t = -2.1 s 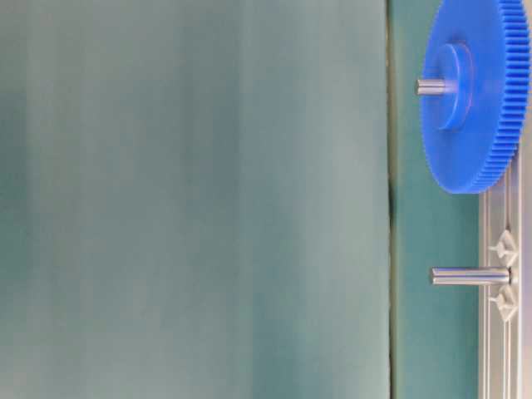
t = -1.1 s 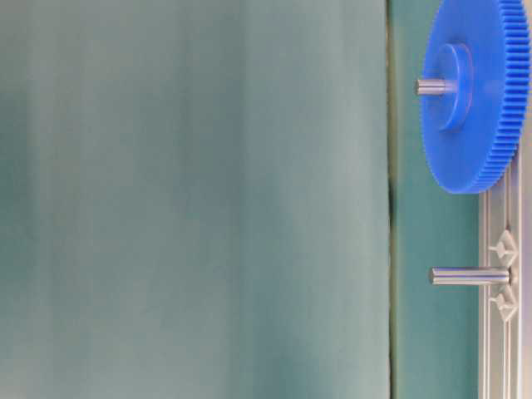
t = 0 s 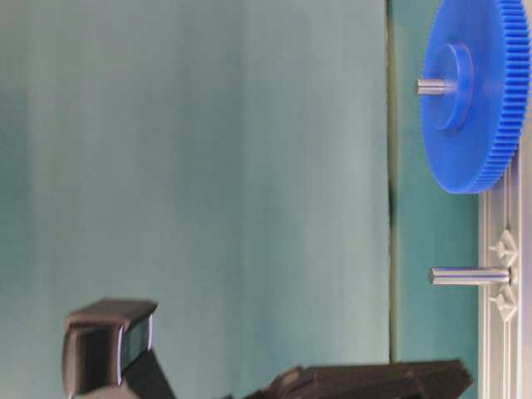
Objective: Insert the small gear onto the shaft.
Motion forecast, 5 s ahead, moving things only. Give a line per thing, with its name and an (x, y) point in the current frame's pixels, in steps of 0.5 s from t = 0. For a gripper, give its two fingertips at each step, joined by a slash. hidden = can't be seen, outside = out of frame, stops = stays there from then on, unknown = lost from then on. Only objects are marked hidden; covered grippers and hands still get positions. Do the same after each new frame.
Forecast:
black robot gripper: (471, 380)/(464, 368) (513, 342)/(509, 333) outside outside outside outside outside outside outside outside outside

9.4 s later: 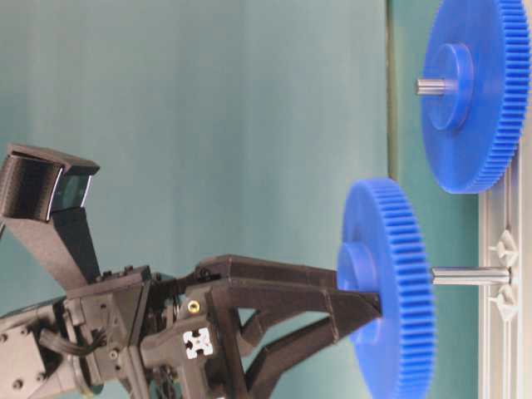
small blue gear: (387, 293) (380, 288) (370, 282) (363, 278) (379, 274) (416, 275) (431, 277) stops
black robot gripper: (380, 305)/(371, 289) (373, 300)/(364, 285) (364, 292)/(355, 279) (357, 287)/(350, 275) (374, 282)/(366, 272) (412, 283)/(403, 273) (428, 283)/(419, 274) stops

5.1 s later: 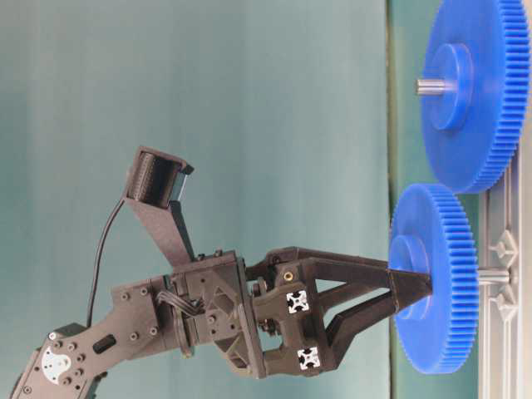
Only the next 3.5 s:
small blue gear: (434, 278) (436, 278) (488, 278) stops
black robot gripper: (431, 284)/(423, 276) (431, 285)/(423, 276) (427, 295)/(421, 288) (426, 292)/(421, 287) (420, 287)/(416, 282) (386, 284)/(383, 279) (328, 290)/(324, 284) (282, 296)/(277, 287)

